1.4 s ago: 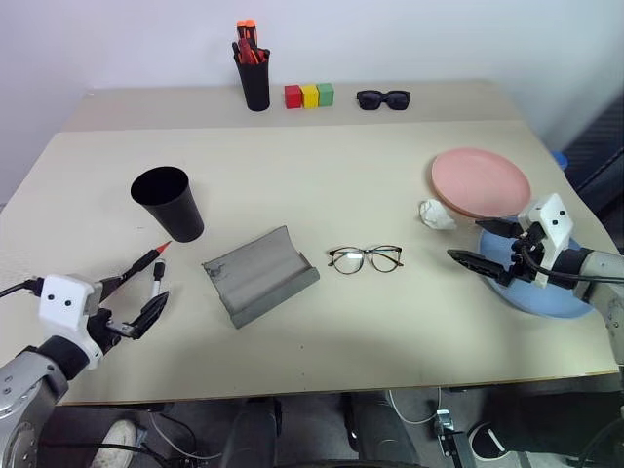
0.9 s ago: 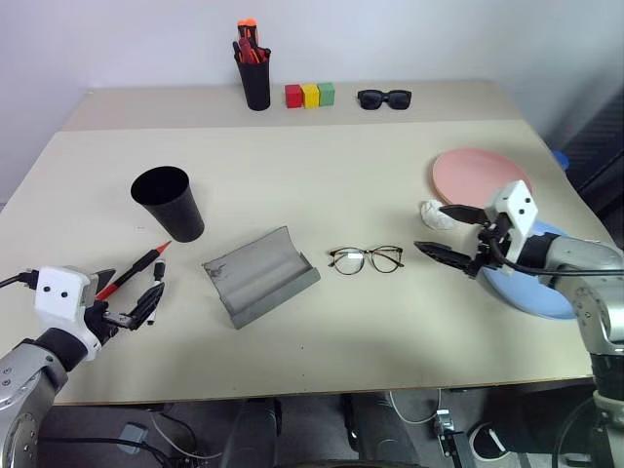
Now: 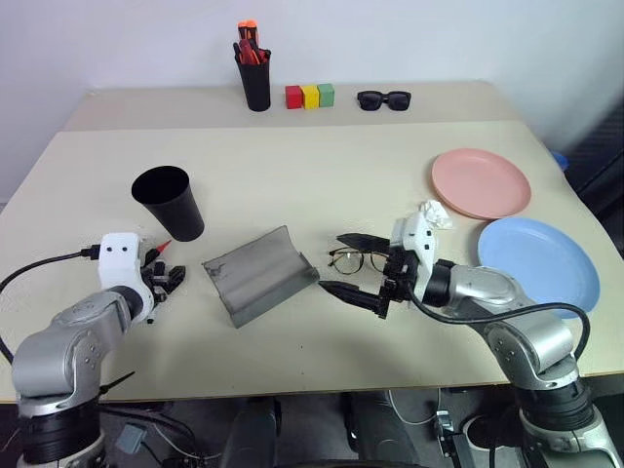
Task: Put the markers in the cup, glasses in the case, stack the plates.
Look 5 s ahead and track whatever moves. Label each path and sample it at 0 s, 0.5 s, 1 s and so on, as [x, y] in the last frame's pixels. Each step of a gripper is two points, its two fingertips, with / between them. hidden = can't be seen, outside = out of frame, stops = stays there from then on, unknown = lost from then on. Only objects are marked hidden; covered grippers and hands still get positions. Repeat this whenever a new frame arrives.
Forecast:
white marker with black cap: [156, 291] [145, 224] [133, 157] [133, 136] [173, 197] [180, 205] stops
red and black marker: [133, 271] [133, 271] [133, 271] [133, 271] [133, 271] [133, 271] [133, 271] [114, 269] [61, 177] [139, 133] [144, 147]
left gripper: [143, 261]/[185, 266] [135, 191]/[164, 193] [127, 122]/[143, 121] [124, 97]/[134, 96] [135, 117]/[171, 123] [11, 170]/[81, 171] [100, 220]/[136, 225] [124, 244]/[138, 249] [48, 147]/[60, 146] [129, 99]/[142, 99] [132, 110]/[150, 112]
right gripper: [336, 237]/[317, 282] [321, 221]/[299, 267] [305, 204]/[281, 253] [282, 195]/[256, 245] [285, 193]/[258, 242] [307, 195]/[283, 243] [309, 207]/[287, 256] [309, 214]/[289, 264] [303, 202]/[282, 253] [302, 173]/[274, 220] [300, 174]/[271, 220]

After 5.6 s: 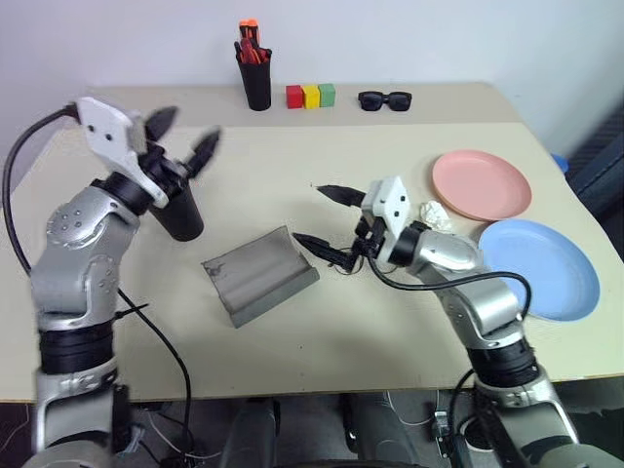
gray glasses case: [260, 276] [261, 274] [269, 262] [271, 254] stops
thin-framed eyeglasses: [366, 259] [366, 259] [366, 259] [366, 259] [366, 259] [367, 257] [370, 253] [371, 252] [369, 250] [360, 239] [247, 252]
left gripper: [177, 107]/[219, 129] [256, 280]/[273, 317] [257, 278]/[267, 300] [254, 268]/[259, 284] [254, 254]/[256, 279] [244, 276]/[253, 300] [246, 284]/[257, 307] [246, 286]/[257, 307] [250, 286]/[262, 308] [236, 279]/[248, 299] [170, 282]/[187, 297]
right gripper: [316, 187]/[292, 233] [368, 240]/[355, 286] [362, 238]/[349, 286] [362, 232]/[350, 279] [372, 215]/[359, 259] [365, 231]/[359, 262] [365, 239]/[364, 256] [363, 235]/[363, 258] [365, 237]/[365, 248] [357, 228]/[358, 234] [253, 240]/[252, 246]

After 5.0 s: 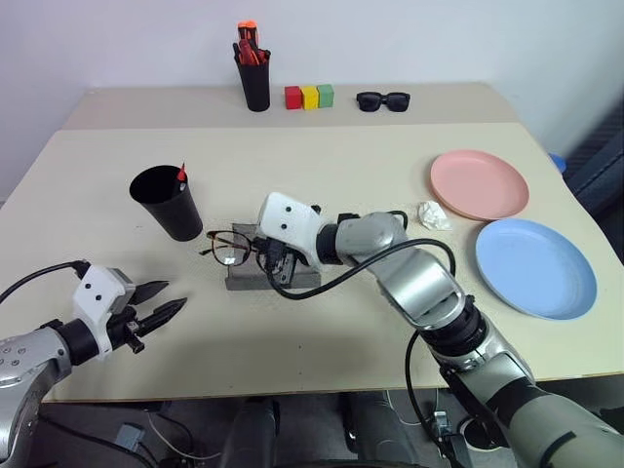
gray glasses case: [274, 256] [275, 259] [278, 258] [275, 259] [274, 265] [273, 274] [271, 283] stops
thin-framed eyeglasses: [247, 252] [283, 256] [276, 268] [274, 269] hidden hidden hidden hidden hidden hidden hidden
pink plate: [481, 183] [481, 183] [481, 183] [481, 183] [480, 183] [478, 183] [476, 182] [496, 198] [530, 225] [538, 257] [539, 262]
left gripper: [170, 282]/[187, 297] [192, 287]/[209, 304] [202, 276]/[213, 286] [259, 203]/[264, 207] [273, 210]/[277, 214] [272, 230]/[276, 233] [271, 249]/[274, 253] [274, 248]/[277, 252] [279, 244]/[282, 248] [283, 240]/[286, 244] [284, 248]/[287, 252]
right gripper: [253, 240]/[252, 246] [286, 250]/[283, 256] [288, 247]/[279, 260] [343, 236]/[332, 275] [386, 230]/[376, 267] [424, 216]/[416, 240] [461, 203]/[455, 214] [487, 220]/[484, 227] [520, 251]/[516, 260] [520, 264]/[511, 284] [467, 223]/[457, 236]

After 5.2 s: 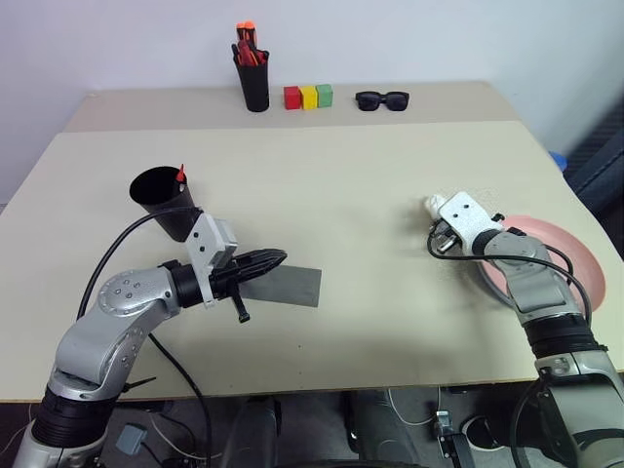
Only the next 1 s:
crumpled white paper: [441, 210] [474, 238] [509, 272]
left gripper: [285, 252]/[288, 255] [278, 249]/[281, 253] [253, 249]/[255, 252]
right gripper: [446, 207]/[435, 217] [482, 210]/[465, 227] [502, 196]/[476, 219]

